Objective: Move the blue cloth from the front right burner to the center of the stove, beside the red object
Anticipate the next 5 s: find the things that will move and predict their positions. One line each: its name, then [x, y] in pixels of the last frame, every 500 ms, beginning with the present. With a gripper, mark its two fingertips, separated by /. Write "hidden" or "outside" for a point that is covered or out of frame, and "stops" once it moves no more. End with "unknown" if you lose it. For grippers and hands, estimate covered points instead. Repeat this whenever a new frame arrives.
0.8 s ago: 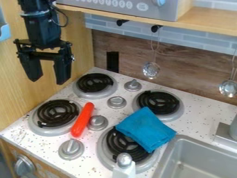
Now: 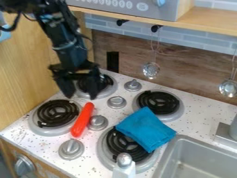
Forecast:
blue cloth: [146, 129] [146, 129] [146, 129] [146, 130] [146, 131] [142, 126] [133, 117] [125, 108] [120, 103] stops
black robot gripper: [69, 97]/[93, 99] [98, 109]/[120, 113] [119, 117]/[137, 123] [127, 120]/[139, 125] [135, 124]/[141, 127] [133, 120]/[137, 123] [125, 113]/[129, 115] [117, 105]/[121, 107] [112, 101]/[115, 103] [111, 102]/[114, 103] [109, 103]/[113, 104]

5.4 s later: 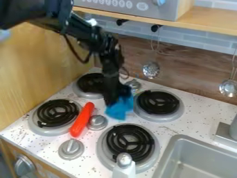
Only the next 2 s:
blue cloth: [120, 106] [111, 107] [103, 108] [103, 109] [107, 109]
black robot gripper: [108, 104]/[112, 105] [102, 102]/[106, 103] [95, 100]/[100, 101] [96, 99]/[102, 100] [100, 100]/[106, 101]

